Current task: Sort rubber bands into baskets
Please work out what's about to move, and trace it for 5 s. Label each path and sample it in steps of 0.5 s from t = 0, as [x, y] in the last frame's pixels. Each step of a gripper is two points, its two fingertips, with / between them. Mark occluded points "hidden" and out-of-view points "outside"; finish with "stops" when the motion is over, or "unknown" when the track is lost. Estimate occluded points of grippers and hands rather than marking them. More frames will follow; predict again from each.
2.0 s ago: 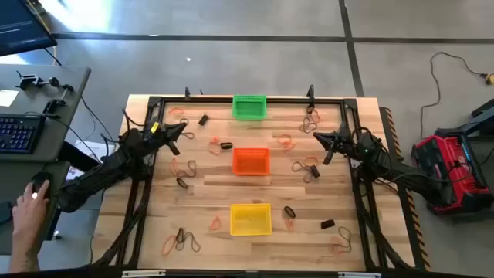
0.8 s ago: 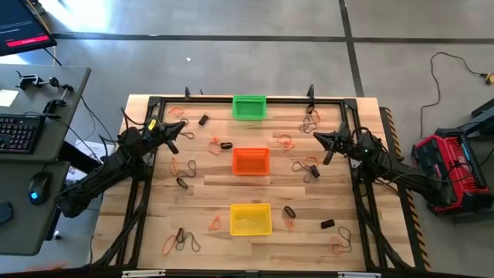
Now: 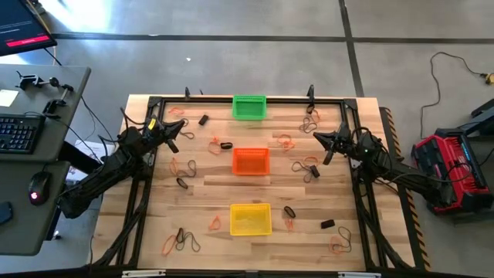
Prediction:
robot's right gripper: [313, 134]/[313, 134] [313, 134]/[313, 134] [313, 134]/[313, 134] [313, 134]/[313, 134] [321, 122]/[321, 122] [310, 121]/[310, 121] [290, 130]/[290, 130] [283, 148]/[286, 144] [283, 161]/[287, 157] [284, 169]/[287, 165] [288, 171]/[293, 166]

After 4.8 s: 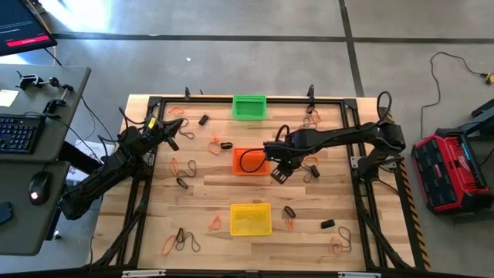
robot's right gripper: [286, 171]/[289, 166] [291, 171]/[297, 165] [301, 175]/[307, 168] [307, 172]/[310, 168] [299, 168]/[299, 168] [302, 171]/[304, 167] [307, 169]/[309, 165] [305, 168]/[306, 167] [304, 169]/[304, 169] [308, 168]/[311, 163] [308, 166]/[309, 164]

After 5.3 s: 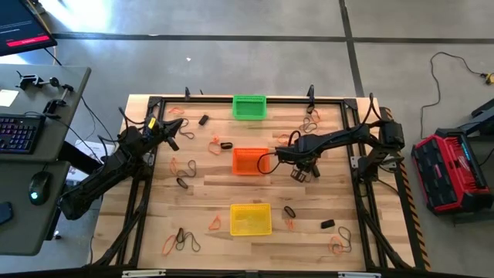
thin black rubber band: [302, 171] [303, 171] [306, 171] [304, 171] [301, 168] [293, 162] [289, 152] [282, 146] [268, 144] [261, 151] [255, 158]
orange rubber band: hidden hidden hidden [306, 172] [304, 174] [294, 169] [283, 171] [277, 175] stops
robot's right gripper: [306, 166]/[308, 163] [307, 167]/[309, 164] [309, 167]/[309, 167] [305, 166]/[305, 166] [297, 166]/[297, 166] [288, 164]/[288, 164] [296, 146]/[296, 146] [286, 140]/[286, 140] [271, 141]/[271, 141] [262, 148]/[262, 148] [257, 152]/[257, 152]

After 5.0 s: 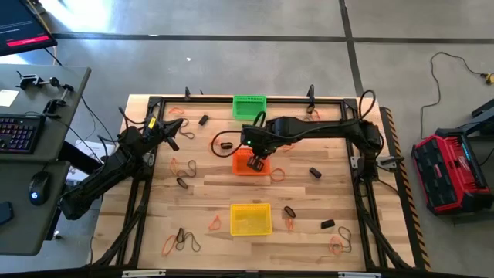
robot's right gripper: [257, 152]/[257, 152] [255, 155]/[255, 155] [255, 156]/[255, 156] [254, 159]/[257, 155] [258, 158]/[258, 157] [274, 133]/[274, 133] [272, 125]/[272, 125] [263, 117]/[263, 117] [258, 131]/[258, 131] [271, 125]/[271, 125] [286, 124]/[286, 124]

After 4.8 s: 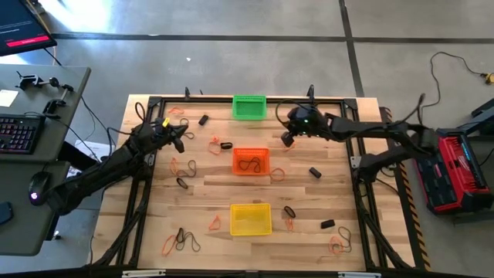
robot's left gripper: [188, 126]/[188, 126] [188, 126]/[188, 126] [187, 125]/[187, 125] [182, 120]/[182, 120] [181, 113]/[181, 113] [182, 114]/[182, 114] [182, 114]/[182, 114] [186, 117]/[186, 117] [189, 121]/[189, 121] stops
robot's right gripper: [283, 124]/[283, 124] [289, 126]/[289, 126] [296, 130]/[296, 130] [303, 131]/[304, 130] [312, 123]/[317, 120] [313, 119]/[318, 117] [314, 121]/[319, 119] [316, 120]/[317, 119] [316, 123]/[316, 123] [317, 123]/[317, 123] [307, 131]/[307, 131]

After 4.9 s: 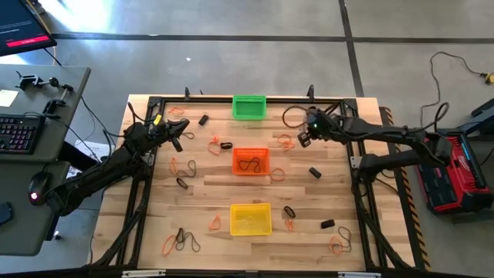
orange rubber band: hidden hidden hidden hidden hidden hidden [268, 196] [254, 219] stops
robot's left gripper: [189, 121]/[189, 121] [190, 122]/[190, 122] [190, 123]/[190, 123] [190, 123]/[190, 123] [192, 127]/[192, 127] [197, 140]/[197, 140] [198, 145]/[198, 145] [199, 150]/[199, 150] [199, 150]/[199, 150] [199, 145]/[199, 145] [198, 143]/[198, 143]
robot's right gripper: [308, 129]/[308, 129] [308, 135]/[313, 133] [307, 134]/[312, 132] [308, 135]/[308, 135] [299, 142]/[299, 142] [280, 162]/[280, 162] [266, 198]/[266, 198] [251, 220]/[251, 220] [250, 215]/[250, 215] [253, 213]/[253, 213] [251, 218]/[252, 211]

